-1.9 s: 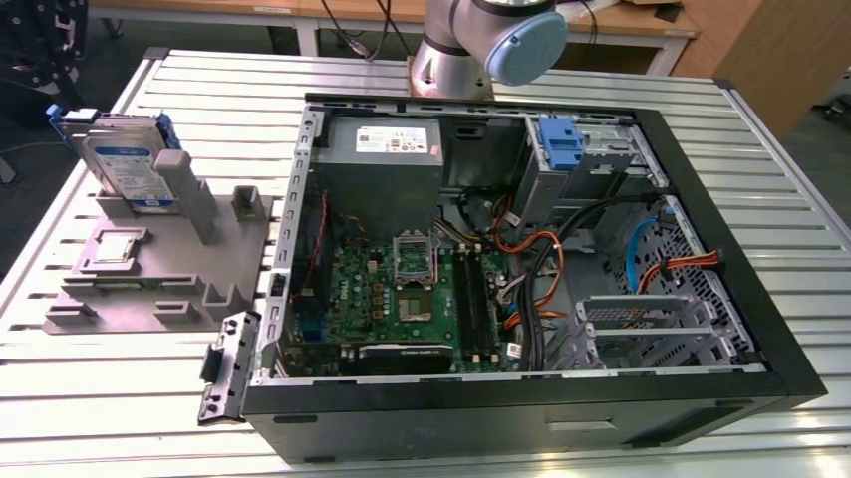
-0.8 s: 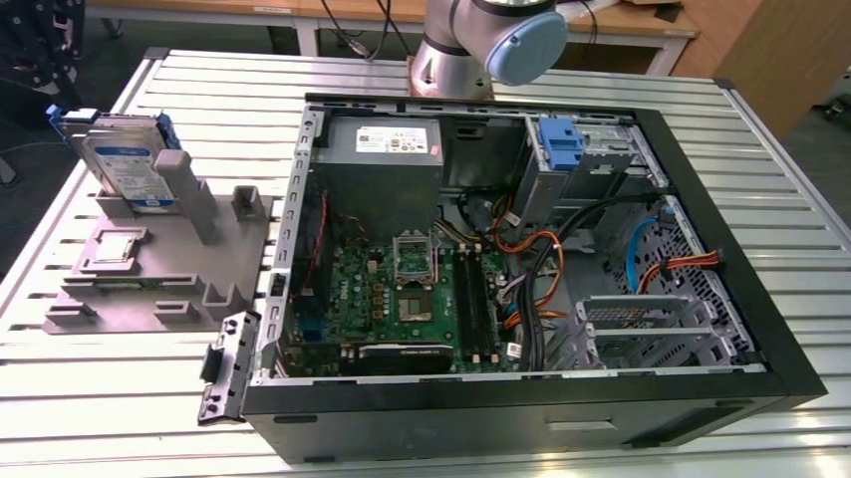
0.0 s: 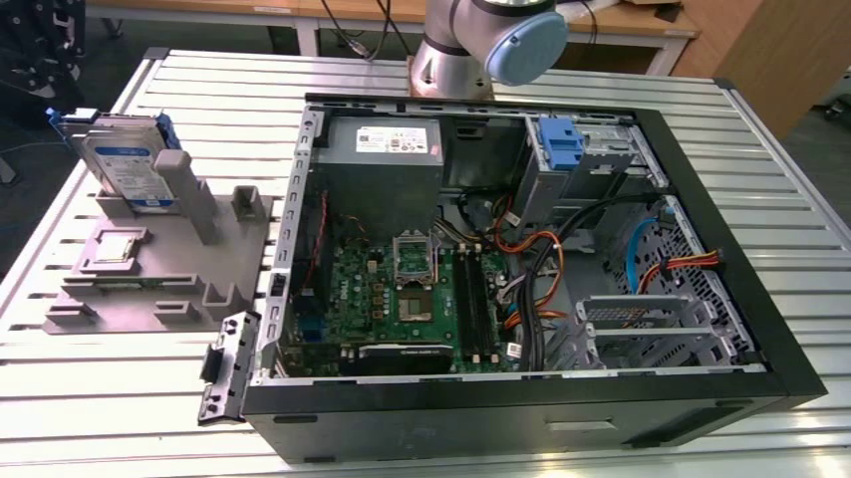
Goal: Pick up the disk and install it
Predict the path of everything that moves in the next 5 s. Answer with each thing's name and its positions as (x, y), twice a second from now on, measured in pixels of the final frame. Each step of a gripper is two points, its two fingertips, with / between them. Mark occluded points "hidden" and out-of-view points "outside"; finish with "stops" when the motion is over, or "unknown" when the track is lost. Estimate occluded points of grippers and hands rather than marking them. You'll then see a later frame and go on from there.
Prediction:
gripper: (72, 107)/(67, 111) (76, 103)/(63, 114) (77, 103)/(62, 115) (76, 103)/(61, 115) (76, 103)/(61, 115) (76, 103)/(61, 115) (78, 105)/(64, 117) (85, 103)/(66, 122) (89, 104)/(67, 128) stops

